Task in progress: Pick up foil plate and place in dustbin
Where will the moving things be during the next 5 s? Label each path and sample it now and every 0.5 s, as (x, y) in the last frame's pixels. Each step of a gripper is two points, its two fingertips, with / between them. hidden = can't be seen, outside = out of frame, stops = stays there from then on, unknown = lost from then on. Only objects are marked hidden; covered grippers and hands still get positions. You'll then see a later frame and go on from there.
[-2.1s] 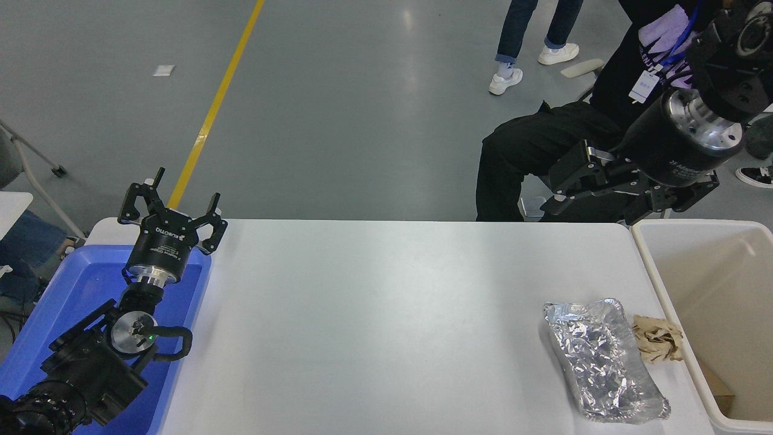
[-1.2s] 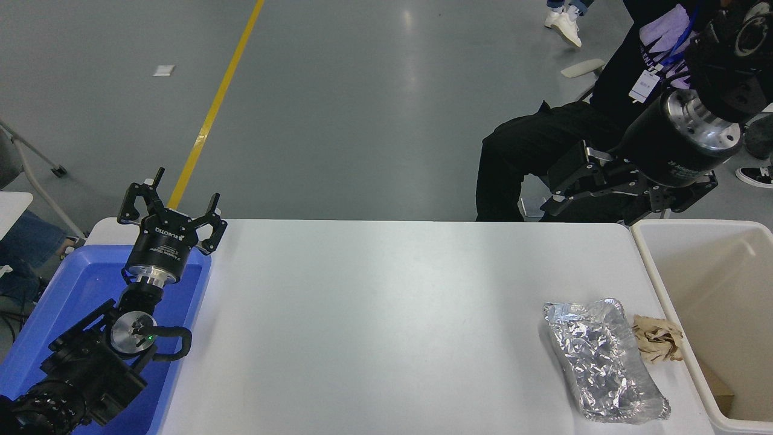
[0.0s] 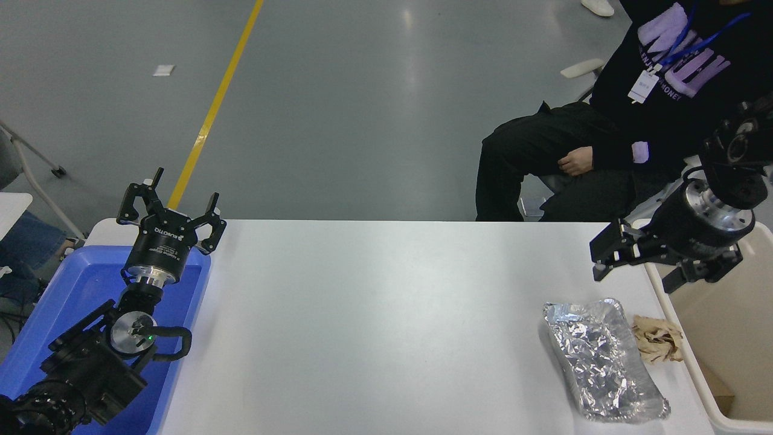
silver foil plate: (604, 360) (604, 360) (604, 360) (604, 360) (604, 360) (606, 360) (611, 351) (613, 350) (602, 345) (591, 328) (585, 281)
crumpled brown paper: (657, 338) (657, 338) (657, 338) (657, 338) (657, 338) (657, 338) (664, 339) (672, 341) (676, 342) stops
robot's right gripper: (605, 282)/(670, 292) (646, 345)/(705, 342) (658, 375)/(715, 376) (645, 365)/(702, 370) (635, 371)/(686, 376) (637, 376)/(666, 380) (648, 378)/(648, 378) (645, 386)/(645, 386) (635, 382)/(635, 382) (629, 366)/(629, 366) (626, 322)/(626, 322)

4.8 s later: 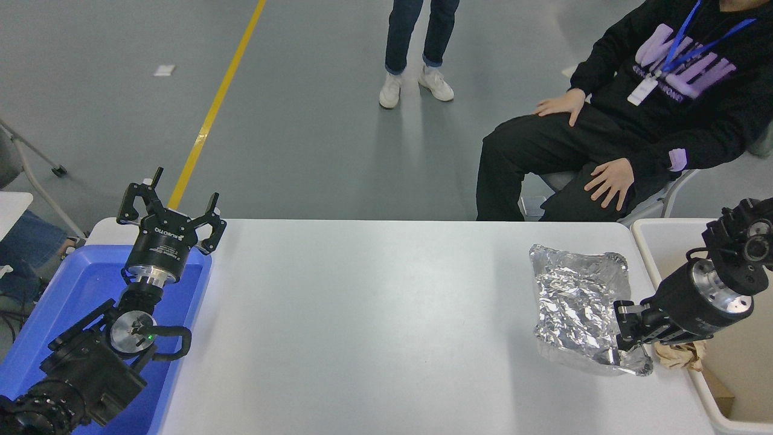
silver foil plate: (585, 308) (585, 235) (600, 195) (623, 180) (686, 196) (746, 224) (764, 261) (772, 289) (772, 294) hidden hidden
robot's right gripper: (624, 343)/(624, 343) (622, 270)/(622, 270) (645, 230)/(645, 230) (666, 221)/(666, 221) (723, 237)/(723, 237) outside outside outside outside outside outside

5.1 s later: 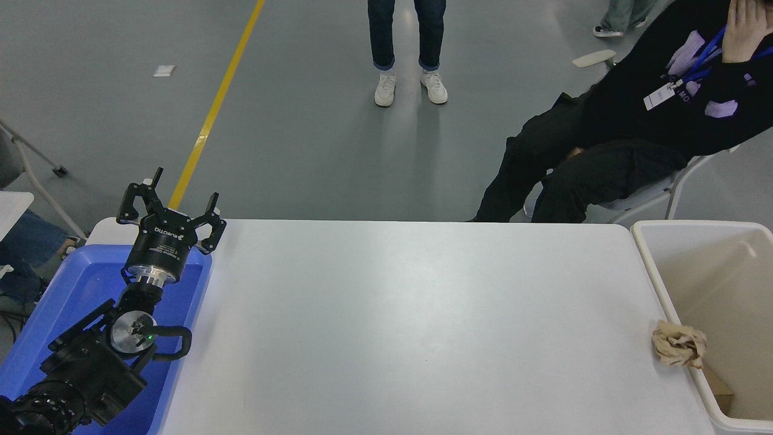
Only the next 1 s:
robot's right gripper: outside (754, 263)/outside (633, 215)/(702, 234)

